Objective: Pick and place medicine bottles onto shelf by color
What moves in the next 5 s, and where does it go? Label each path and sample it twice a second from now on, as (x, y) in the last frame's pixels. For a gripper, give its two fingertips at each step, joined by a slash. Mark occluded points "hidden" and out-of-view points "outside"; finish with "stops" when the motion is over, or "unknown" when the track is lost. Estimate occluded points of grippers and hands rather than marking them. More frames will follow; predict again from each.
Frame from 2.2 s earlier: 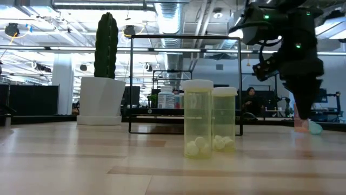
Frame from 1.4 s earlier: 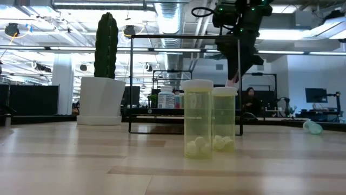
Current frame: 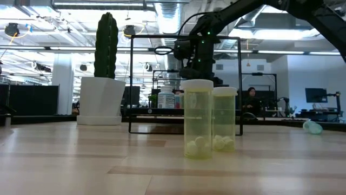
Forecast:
robot's left gripper: outside outside outside outside outside outside outside outside outside outside outside/(3, 72)
robot's right gripper: (199, 103)/(204, 104) (197, 103)/(202, 104) (195, 99)/(203, 100) (207, 75)/(213, 77) (224, 37)/(228, 39) (247, 33)/(249, 36) (258, 48)/(262, 49) (265, 46)/(268, 47) stops

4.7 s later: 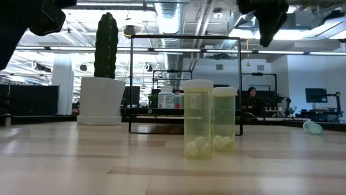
light blue bottle: hidden hidden hidden hidden hidden hidden hidden (128, 79) (152, 68) (163, 53) (167, 66)
robot's left gripper: outside outside/(7, 71) outside outside outside outside (72, 75)/(82, 73) (120, 76)/(128, 73) (149, 67)/(155, 62) (162, 52)/(167, 46) (158, 63)/(164, 58)
robot's right gripper: (264, 46)/(267, 47) (264, 46)/(267, 47) (263, 46)/(266, 47) (261, 46)/(265, 47) (261, 46)/(265, 47) (265, 46)/(267, 47) (269, 48)/(269, 48) (271, 42)/(273, 42) (273, 42)/(276, 42) (280, 44)/(283, 44) (282, 45)/(284, 44)

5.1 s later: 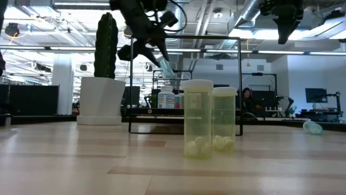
light blue bottle: (167, 69) (164, 77) (161, 85) (158, 93) (159, 93) (161, 100) stops
robot's left gripper: (160, 66)/(166, 62) (164, 79)/(169, 77) (157, 88)/(161, 87) (156, 88)/(160, 87) (156, 89)/(160, 88) (158, 96)/(162, 95) (158, 97)/(167, 96) (157, 67)/(166, 63) (158, 26)/(169, 15) outside outside
robot's right gripper: (282, 44)/(284, 44) (283, 45)/(285, 44) (281, 45)/(284, 44) (266, 43)/(270, 43) (257, 40)/(262, 40) stops

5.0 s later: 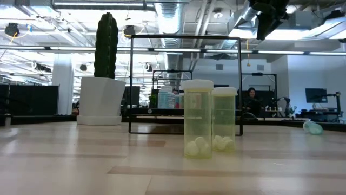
orange pill bottle: hidden hidden hidden hidden hidden hidden (42, 34) (114, 34) (145, 62) (158, 83) (158, 89)
robot's left gripper: outside outside outside outside outside outside (54, 19)/(57, 12) (109, 33)/(116, 30) (142, 62)/(149, 60) (152, 82)/(159, 81) (152, 84)/(160, 83)
robot's right gripper: (256, 40)/(261, 40) (256, 40)/(261, 40) (256, 40)/(261, 40) (256, 40)/(261, 40) (256, 40)/(261, 40) (256, 40)/(261, 40) (256, 40)/(261, 40) (256, 40)/(261, 40) (256, 40)/(261, 40) (254, 44)/(258, 44) (243, 63)/(247, 62)

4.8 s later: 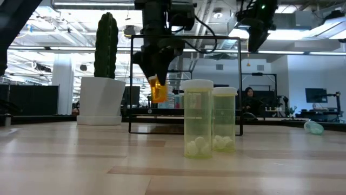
orange pill bottle: (158, 89) (158, 90) (157, 91) (157, 93) (159, 94) (161, 95) stops
robot's left gripper: (153, 86)/(160, 85) (152, 84)/(160, 83) (149, 88)/(156, 87) (153, 90)/(159, 89) (154, 96)/(161, 96) (157, 92)/(165, 92) (155, 81)/(165, 80) (166, 52)/(176, 46) (159, 22)/(170, 10) outside outside
robot's right gripper: (249, 53)/(253, 53) (235, 73)/(239, 72) (235, 57)/(239, 57) (244, 44)/(249, 45) (251, 39)/(255, 40) (252, 39)/(256, 40) (253, 39)/(257, 40) (260, 38)/(262, 40) (230, 43)/(234, 46) (246, 8)/(250, 15) outside/(292, 4)

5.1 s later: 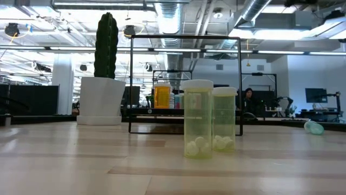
robot's right gripper: outside/(286, 7) outside/(282, 8) outside outside outside (240, 31)/(219, 47) (234, 39)/(220, 58) (233, 49)/(216, 64) (230, 86)/(215, 93) (224, 85)/(211, 93) (219, 87)/(208, 93)

